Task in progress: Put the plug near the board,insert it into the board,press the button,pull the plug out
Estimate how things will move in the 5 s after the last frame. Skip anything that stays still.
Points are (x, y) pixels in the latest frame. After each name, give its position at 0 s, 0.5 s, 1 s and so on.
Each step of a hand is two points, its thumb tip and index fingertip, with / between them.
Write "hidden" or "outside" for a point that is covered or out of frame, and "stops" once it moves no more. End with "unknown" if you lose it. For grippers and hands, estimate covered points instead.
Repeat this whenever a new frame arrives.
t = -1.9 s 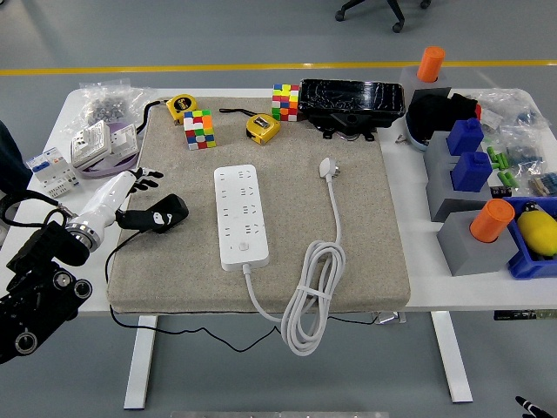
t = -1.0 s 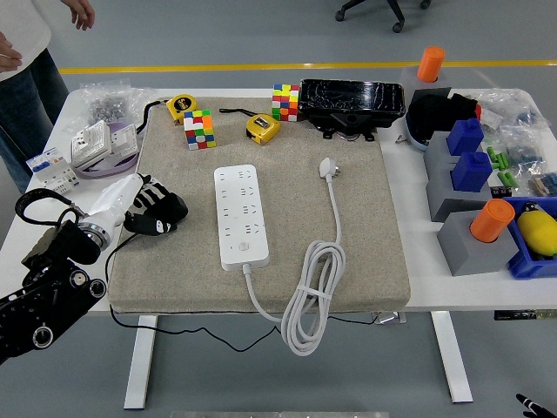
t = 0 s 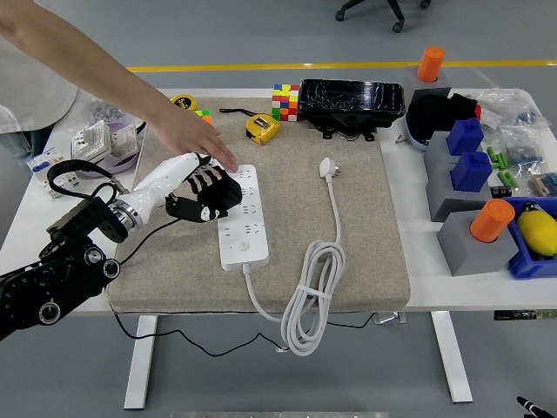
black power adapter plug: (220, 196) (221, 205) (211, 208) (208, 209) stops
left robot hand: (226, 213)/(222, 172) (226, 221)/(225, 178) (217, 224)/(213, 181) (214, 226)/(211, 182) (212, 227)/(210, 184) (214, 224)/(221, 171) (220, 213)/(219, 152) (229, 232)/(230, 195) (223, 257)/(235, 219) (232, 270)/(247, 236) (233, 274)/(248, 244)
human hand: (220, 133)/(237, 164) (219, 142)/(237, 165) stops

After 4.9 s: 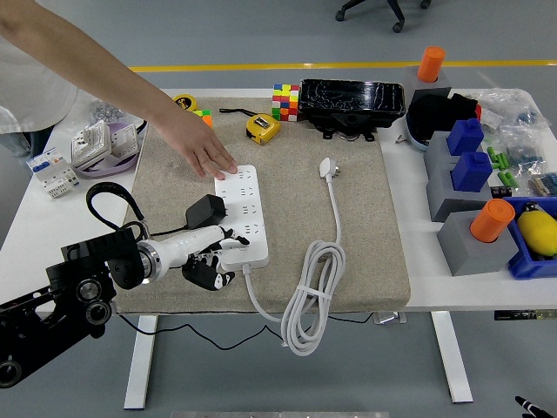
left robot hand: (234, 274)/(249, 243) (231, 274)/(245, 246) (235, 268)/(249, 242) (238, 250)/(249, 224) (232, 198)/(231, 167) (213, 195)/(204, 162) (214, 212)/(204, 176) (217, 222)/(211, 187) (233, 222)/(231, 194) (245, 219)/(243, 192) (250, 212)/(246, 185)

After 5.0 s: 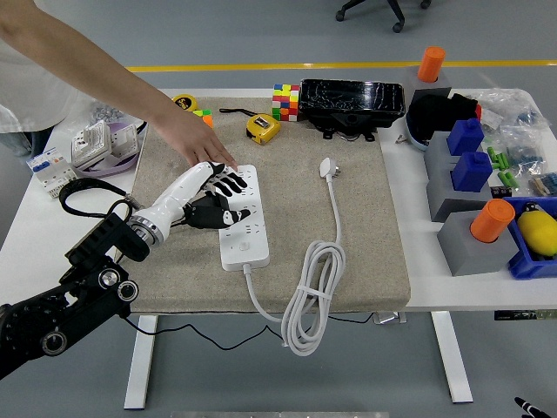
left robot hand: (250, 212)/(246, 185) (242, 202)/(238, 173) (227, 219)/(220, 192) (219, 223)/(211, 196) (217, 226)/(208, 199) (231, 219)/(221, 191) (240, 218)/(233, 195) (246, 218)/(240, 197) (252, 219)/(245, 197) (255, 216)/(248, 195) (252, 227)/(247, 206)
human hand: (218, 146)/(237, 165) (218, 146)/(237, 165) (218, 146)/(237, 165) (218, 146)/(237, 165) (219, 146)/(238, 165) (220, 146)/(239, 165) (219, 146)/(238, 165) (230, 152)/(251, 171) (237, 155)/(259, 173) stops

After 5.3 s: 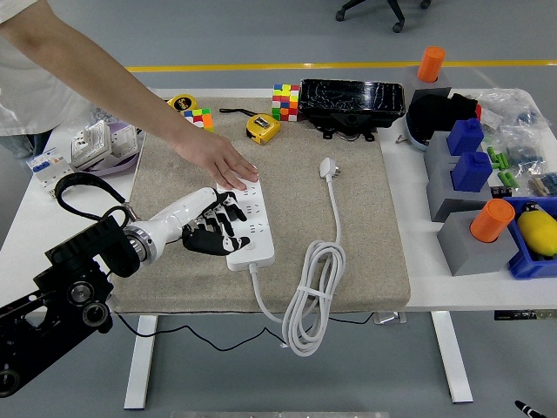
left robot hand: (250, 240)/(245, 219) (238, 276)/(251, 243) (237, 274)/(248, 245) (237, 274)/(248, 245) (240, 274)/(252, 244) (255, 226)/(258, 204) (258, 214)/(257, 195) (260, 242)/(262, 223) (250, 260)/(258, 241) (244, 265)/(254, 244) (242, 269)/(252, 249)

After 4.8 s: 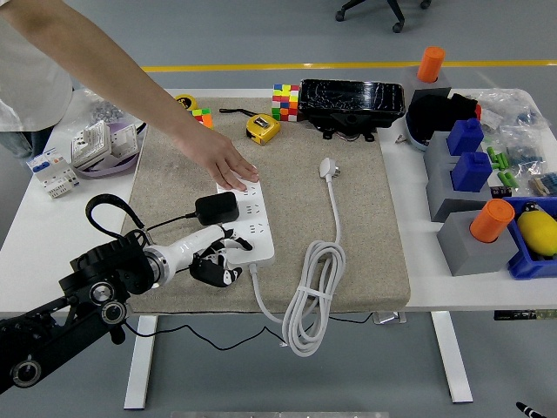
left robot hand: (241, 270)/(252, 249) (243, 266)/(252, 248) (242, 264)/(252, 248) (241, 264)/(251, 247) (248, 252)/(255, 236) (247, 225)/(248, 208) (243, 213)/(241, 196) stops
human hand: (236, 154)/(259, 172) (236, 154)/(259, 172) (236, 154)/(258, 172) (235, 154)/(257, 172) (236, 154)/(258, 172) (236, 154)/(258, 172) (236, 154)/(258, 172) (235, 158)/(254, 176) (223, 192)/(235, 225) (224, 192)/(237, 232) (224, 192)/(237, 233)

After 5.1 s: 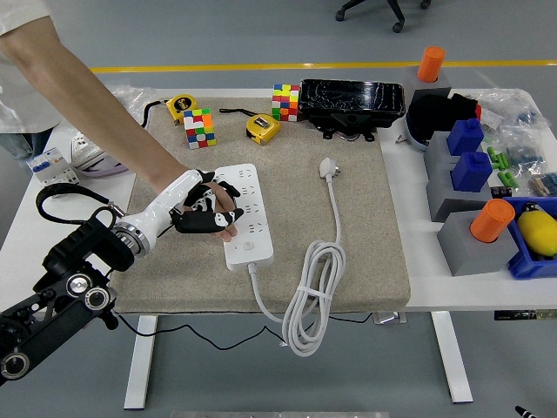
black power adapter plug: (214, 208) (213, 208) (213, 208) (213, 208) (213, 208) (214, 203) (191, 196) (171, 213) stops
left robot hand: (243, 211)/(240, 195) (245, 210)/(241, 194) (244, 207)/(235, 180) (234, 213)/(224, 180) (233, 222)/(219, 186) (229, 218)/(221, 182) (207, 206)/(199, 173) (189, 219)/(182, 191) (191, 172)/(151, 120) (122, 125)/(103, 105) (114, 127)/(98, 109)
right robot hand: (523, 416)/(515, 408) (523, 416)/(515, 407) (523, 416)/(515, 407) (522, 416)/(515, 406) (522, 416)/(514, 404) (524, 416)/(516, 406) (522, 416)/(514, 406) (520, 416)/(512, 404) (519, 416)/(511, 403) (514, 416)/(506, 400) (511, 416)/(503, 408)
human hand: (224, 192)/(237, 233) (223, 192)/(236, 233) (230, 163)/(249, 182) (231, 157)/(252, 172) (231, 157)/(252, 172) (231, 157)/(252, 171) (231, 157)/(252, 172) (148, 64)/(160, 67) outside outside outside

